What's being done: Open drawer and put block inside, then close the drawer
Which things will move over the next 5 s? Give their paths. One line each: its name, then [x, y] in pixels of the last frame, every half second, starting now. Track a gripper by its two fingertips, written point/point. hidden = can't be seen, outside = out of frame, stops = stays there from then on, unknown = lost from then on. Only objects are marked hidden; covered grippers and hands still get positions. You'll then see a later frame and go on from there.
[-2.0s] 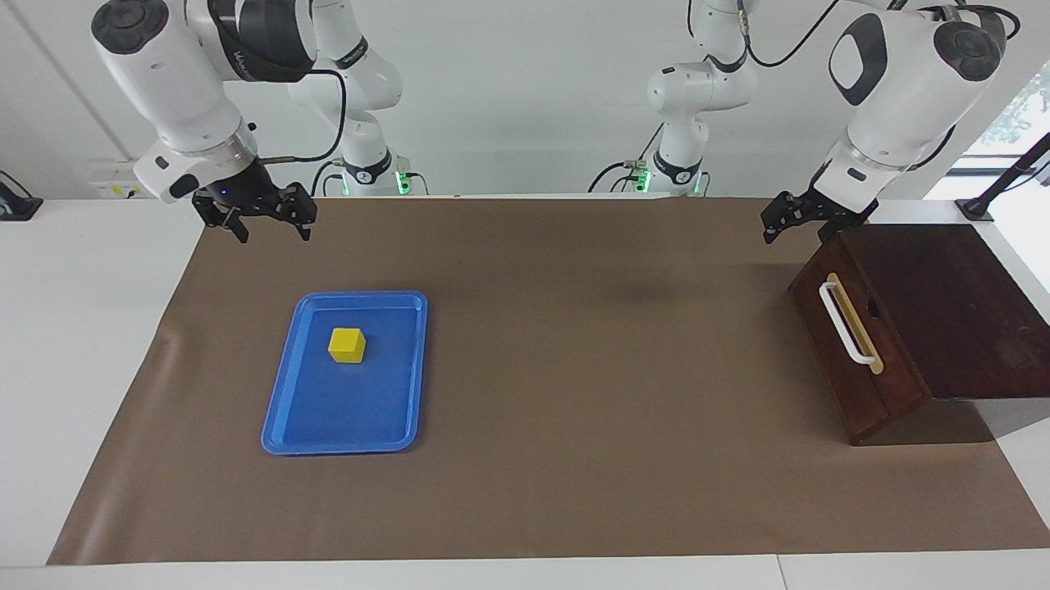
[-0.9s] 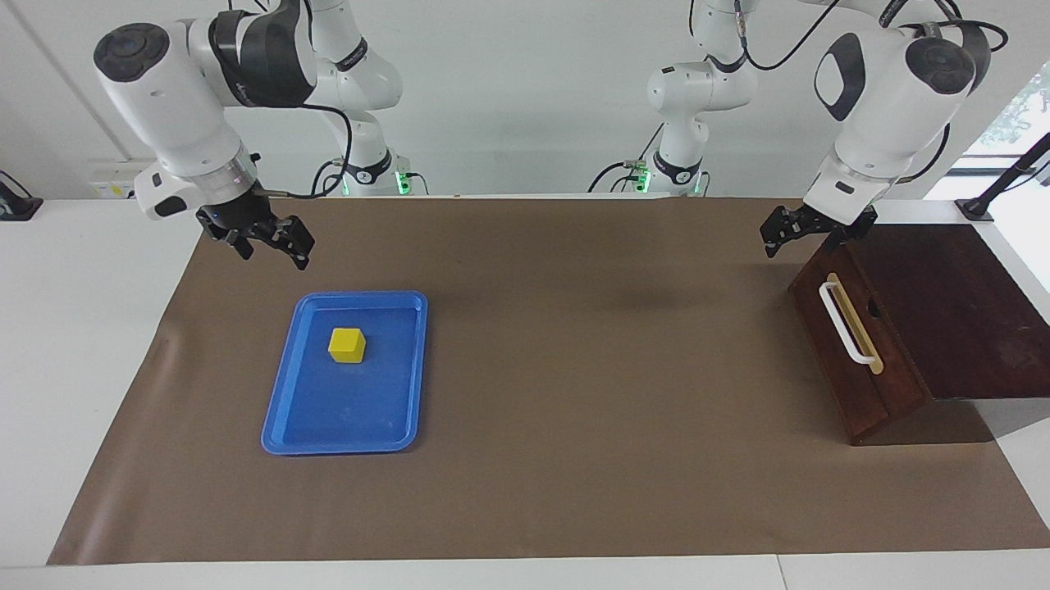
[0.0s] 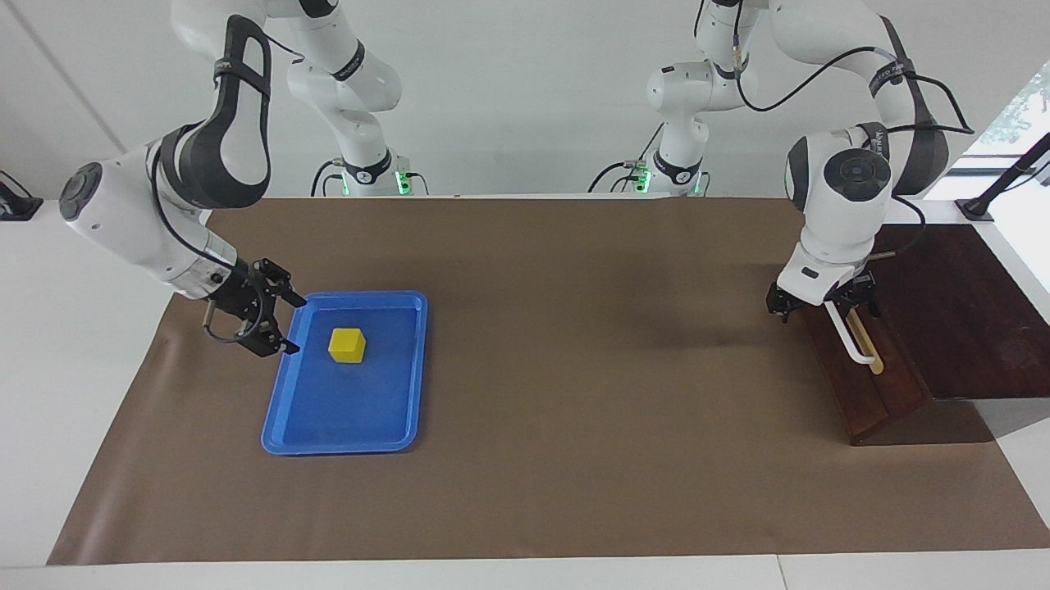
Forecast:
yellow block: [346, 344] [346, 344] [346, 344] [346, 344] [346, 344] [346, 344] [346, 344] [346, 347] [348, 348] [347, 350] [417, 339]
wooden drawer with white handle: [912, 325] [912, 325] [912, 325] [912, 325] [903, 326] [871, 327] [843, 329] [832, 331] stops
robot's left gripper: [787, 318]/[842, 312] [800, 325]/[855, 318] [797, 329]/[851, 323] [794, 336]/[847, 331] [786, 343]/[839, 336] [756, 345]/[809, 338] [724, 343]/[775, 337] [712, 342]/[762, 335] [706, 343]/[756, 335] [709, 331]/[759, 321] [719, 321]/[760, 297]
robot's right gripper: [302, 307]/[296, 349] [315, 318]/[305, 361] [334, 324]/[326, 364] [340, 326]/[332, 365] [344, 331]/[336, 370] [346, 334]/[338, 371] [349, 334]/[342, 370] [351, 342]/[346, 367] [352, 343]/[348, 366] [346, 348]/[344, 370] [407, 340]/[408, 365]

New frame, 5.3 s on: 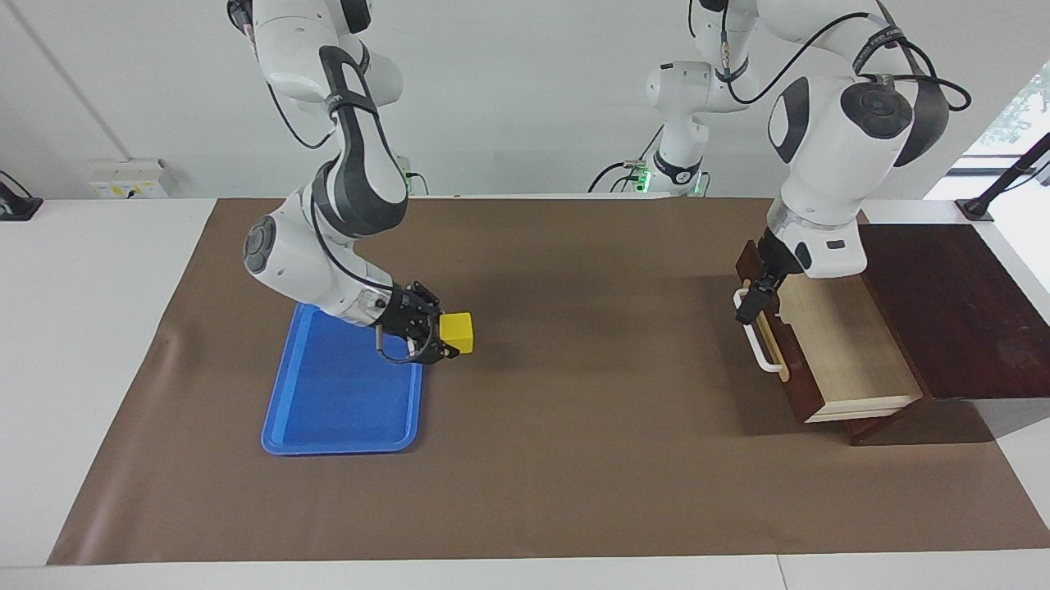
yellow block: [456, 333] [516, 319] [574, 306] [602, 305] [605, 307] [603, 308] [602, 308] [603, 308] [607, 308] [670, 296] [783, 278]
robot's left gripper: [745, 320]/[767, 284] [769, 319]/[752, 274] [672, 314]/[655, 271] [622, 323]/[608, 280] [624, 326]/[610, 282] [615, 323]/[604, 281] [613, 320]/[605, 292] [613, 319]/[607, 295] [616, 321]/[609, 296] [674, 310]/[665, 284] [805, 291]/[793, 264]
robot's right gripper: [452, 328]/[455, 354] [505, 316]/[508, 341] [571, 303]/[574, 327] [599, 303]/[603, 328] [599, 304]/[603, 328] [599, 304]/[602, 330] [600, 303]/[603, 328] [600, 303]/[603, 328] [592, 297]/[596, 339] [534, 300]/[532, 347] [441, 263]/[454, 301]

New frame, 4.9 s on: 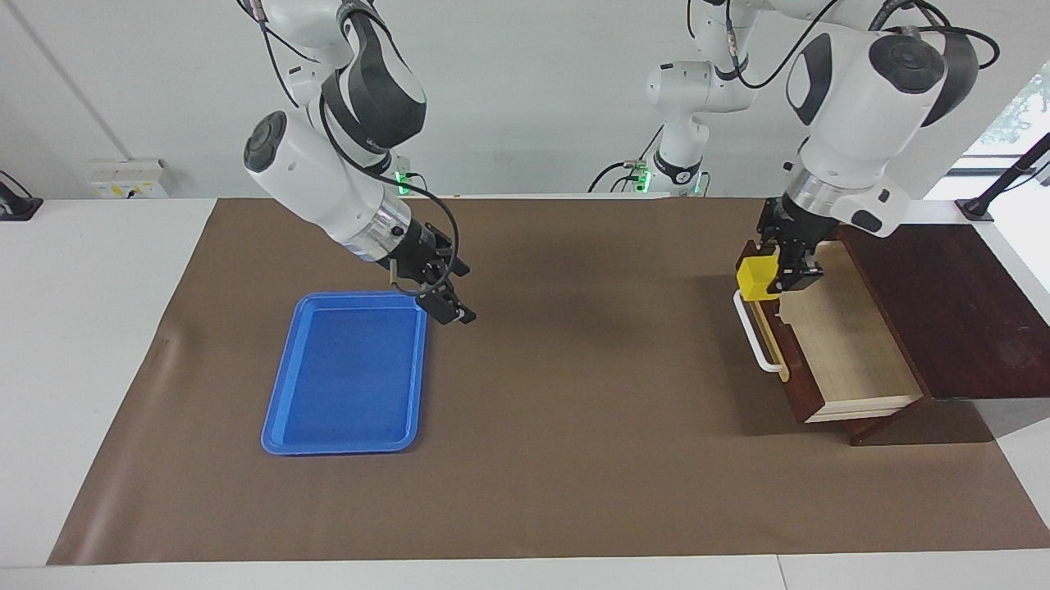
yellow block: [758, 277] [845, 283] [824, 302] [813, 304] [811, 305] [812, 305] [812, 305] [812, 305] [816, 305] [837, 303] hidden
wooden drawer with white handle: [829, 331] [829, 331] [829, 331] [829, 331] [829, 331] [829, 331] [829, 331] [829, 331] [832, 331] [853, 330] [899, 325]
robot's left gripper: [778, 290]/[766, 263] [864, 294]/[849, 268] [838, 314]/[824, 289] [824, 313]/[811, 289] [826, 315]/[812, 292] [844, 320]/[817, 281] [790, 314]/[767, 273] [764, 333]/[745, 291] [784, 336]/[763, 294] [809, 335]/[787, 293] [864, 329]/[838, 288]
robot's right gripper: [464, 274]/[470, 316] [381, 244]/[415, 267] [285, 244]/[338, 251] [251, 250]/[309, 251] stops

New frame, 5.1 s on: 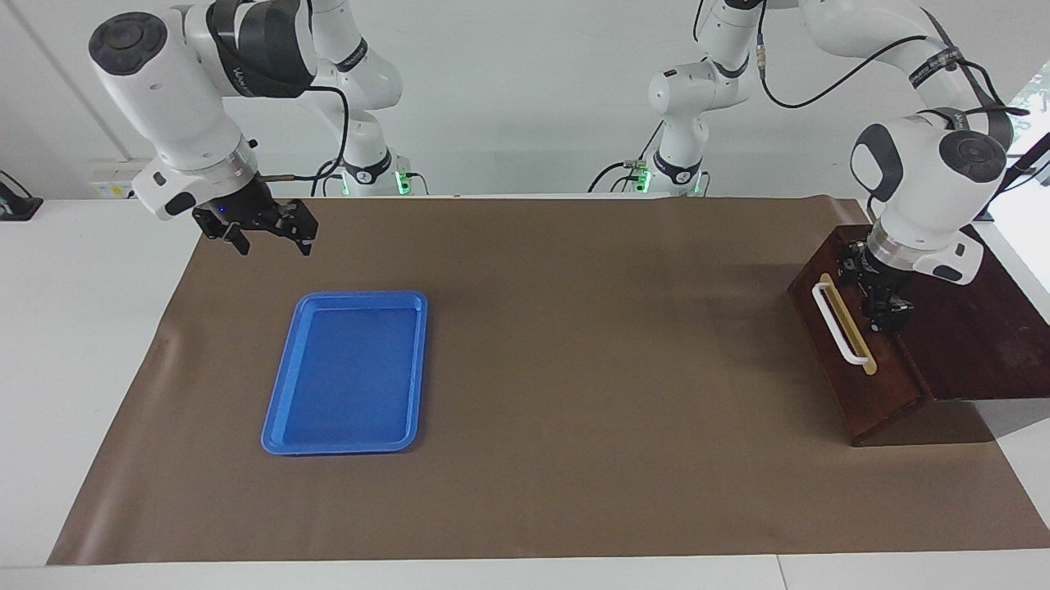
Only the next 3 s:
robot's left gripper: [869, 329]/[843, 288] [877, 327]/[853, 285] [860, 293]/[857, 251] [794, 263]/[829, 237] [776, 239]/[822, 227] [772, 228]/[821, 221] [779, 225]/[828, 219]

